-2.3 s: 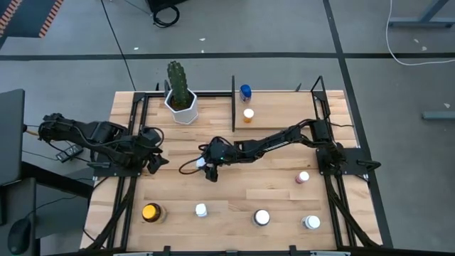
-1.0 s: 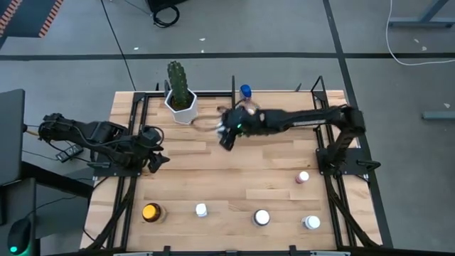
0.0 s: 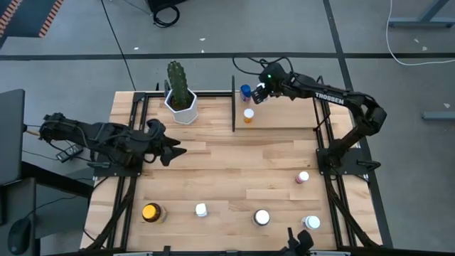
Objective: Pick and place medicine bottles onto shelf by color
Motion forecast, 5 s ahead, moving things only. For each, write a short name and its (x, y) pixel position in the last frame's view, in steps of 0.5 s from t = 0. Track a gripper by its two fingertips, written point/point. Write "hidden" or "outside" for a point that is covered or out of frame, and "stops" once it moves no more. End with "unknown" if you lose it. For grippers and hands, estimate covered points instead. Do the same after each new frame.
robot's left gripper: (181, 143)/(187, 150) (181, 145)/(187, 152) (181, 144)/(187, 151) (181, 144)/(187, 151) (181, 144)/(187, 151) (181, 144)/(187, 152) (182, 145)/(187, 154) (192, 139)/(191, 149) (195, 132)/(195, 142) (199, 132)/(200, 141) (199, 132)/(201, 142)
robot's right gripper: (258, 90)/(264, 86) (260, 95)/(267, 92) (265, 92)/(272, 90) (263, 95)/(271, 93) (260, 91)/(271, 88) (266, 97)/(278, 92) (277, 139)/(288, 131) (284, 165)/(293, 155) (302, 177)/(311, 168) (304, 177)/(315, 170) (300, 179)/(313, 172)

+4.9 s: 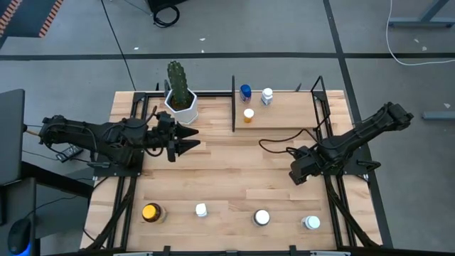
pink bottle with white cap: hidden (302, 178) (302, 178) (303, 177) (304, 177) hidden hidden hidden hidden (266, 114) (265, 114)
robot's right gripper: (299, 179)/(312, 172) (298, 180)/(310, 174) (297, 178)/(307, 174) (298, 180)/(308, 175) (300, 181)/(311, 175) (301, 180)/(309, 176) (296, 178)/(303, 174) (272, 151)/(277, 145) (266, 119)/(272, 114) (266, 117)/(272, 113) (264, 116)/(271, 111)

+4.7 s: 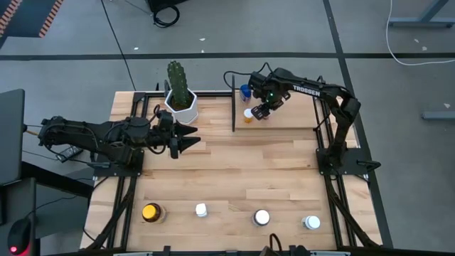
robot's left gripper: (198, 130)/(201, 139) (198, 130)/(201, 139) (198, 130)/(201, 139) (197, 131)/(200, 140) (197, 137)/(199, 148) (190, 168)/(187, 182) (199, 180)/(197, 193) (195, 200)/(192, 216) (205, 203)/(200, 220) (204, 201)/(200, 216) (206, 197)/(202, 212)
robot's right gripper: (265, 115)/(272, 111) (264, 116)/(271, 111) (264, 117)/(273, 112) (269, 122)/(277, 116) (260, 159)/(268, 152) (256, 189)/(265, 182) (260, 211)/(264, 199) (263, 211)/(268, 199) (266, 214)/(272, 203) stops

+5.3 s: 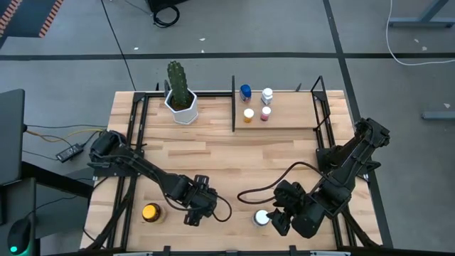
small white bottle: hidden hidden hidden (237, 164) (247, 131) (253, 135) (256, 140) (256, 144) (257, 148) stops
robot's left gripper: (206, 196)/(203, 211) (206, 199)/(203, 211) (211, 192)/(210, 202) (236, 155)/(235, 164) (246, 125)/(246, 134) (255, 128)/(254, 137) (256, 136)/(255, 144) (258, 143)/(256, 152) (260, 137)/(258, 148) (242, 139)/(240, 153) (226, 153)/(225, 167)
robot's right gripper: (268, 215)/(274, 205) (268, 216)/(274, 205) (270, 219)/(276, 209) (275, 223)/(282, 213) (280, 218)/(288, 210) (280, 217)/(289, 211) (279, 219)/(288, 213) (278, 221)/(287, 216) (278, 222)/(287, 216) (278, 224)/(285, 216) (267, 231)/(270, 215)

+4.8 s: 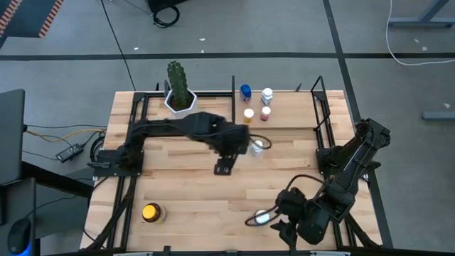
green bottle with white cap: (261, 218) (261, 218) (261, 218) (261, 218) (261, 218) (261, 218) hidden hidden hidden hidden (282, 94)
robot's left gripper: (234, 148)/(233, 162) (206, 163)/(205, 178) (182, 178)/(184, 193) (180, 179)/(183, 193) (180, 181)/(183, 195) (180, 181)/(183, 194) (180, 181)/(183, 194) (180, 181)/(183, 194) (187, 166)/(190, 178) (198, 140)/(201, 150) (208, 126)/(211, 136)
robot's right gripper: (272, 227)/(277, 213) (266, 232)/(267, 215) (261, 227)/(261, 209) (261, 229)/(262, 211) (259, 227)/(261, 210) (260, 227)/(262, 209) (260, 227)/(263, 210) (261, 221)/(263, 207) (259, 201)/(263, 189) (254, 161)/(262, 151) (268, 102)/(278, 96)

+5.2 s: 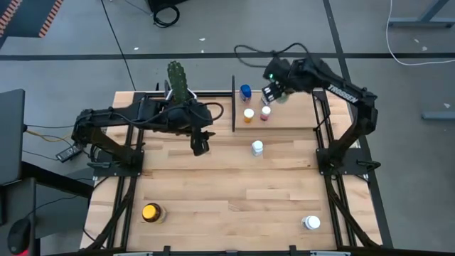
robot's left gripper: (212, 124)/(215, 133) (217, 131)/(219, 140) (216, 126)/(219, 133) (217, 122)/(220, 128) (217, 122)/(220, 128) (217, 122)/(220, 128) (217, 123)/(220, 128) (218, 123)/(221, 128) (225, 120)/(227, 126) (238, 126)/(238, 130) (200, 139)/(200, 142)
robot's right gripper: (276, 90)/(287, 84) (277, 81)/(288, 77) (287, 85)/(297, 84) (286, 90)/(296, 89) (286, 90)/(296, 88) (285, 90)/(297, 88) (287, 91)/(300, 89) (273, 107)/(284, 103) (259, 147)/(267, 137) (255, 152)/(265, 142) (253, 150)/(263, 141)

